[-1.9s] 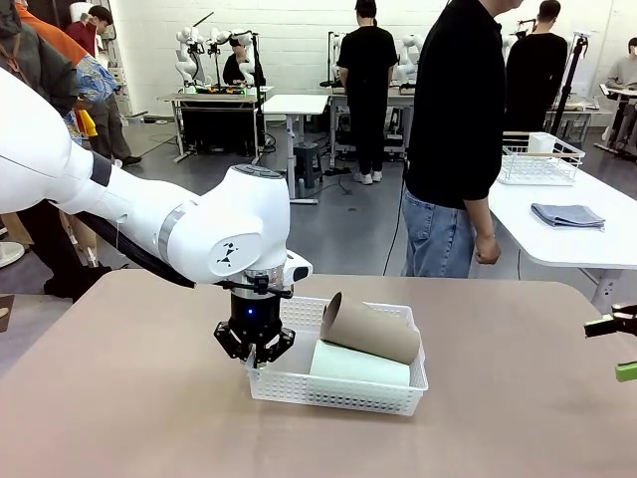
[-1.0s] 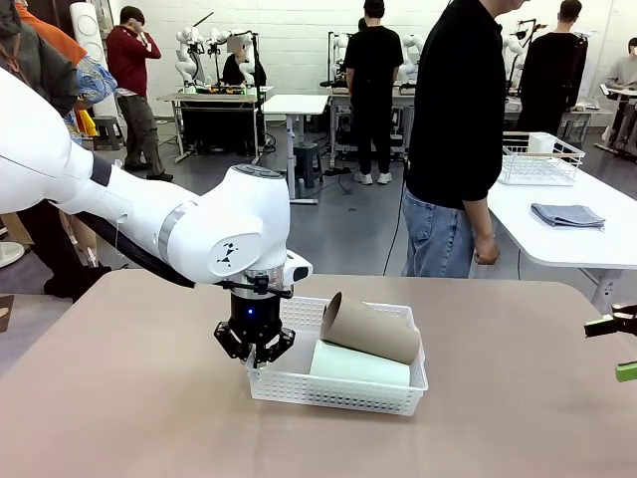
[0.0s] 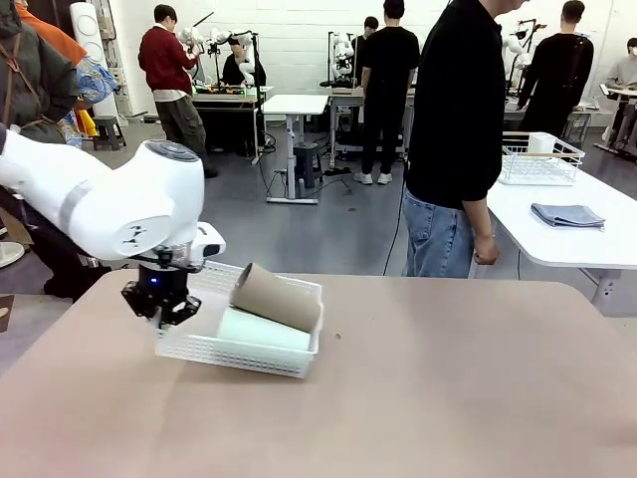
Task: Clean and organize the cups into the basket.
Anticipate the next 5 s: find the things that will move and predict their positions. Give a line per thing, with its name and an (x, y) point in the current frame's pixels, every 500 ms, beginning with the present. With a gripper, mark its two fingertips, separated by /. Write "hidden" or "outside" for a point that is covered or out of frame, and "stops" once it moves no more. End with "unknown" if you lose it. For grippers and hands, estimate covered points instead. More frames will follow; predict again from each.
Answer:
white plastic basket: (242, 320) (205, 314) (174, 317) (148, 330) (139, 338) (133, 337) (110, 333) (98, 331) stops
brown cup: (275, 298) (239, 292) (211, 295) (186, 307) (178, 315) (171, 313) (145, 306) (129, 301) stops
mint green cup: (262, 336) (227, 330) (199, 334) (168, 348) (156, 356) (150, 355) (128, 348) (116, 343) stops
robot's left gripper: (159, 333)/(157, 333) (126, 332)/(123, 332) (95, 334)/(93, 334) (61, 349)/(59, 348) (58, 350)/(56, 349) (55, 350)/(53, 350) (10, 356)/(7, 356) (33, 352)/(2, 350) (46, 345)/(6, 343) (41, 340)/outside outside

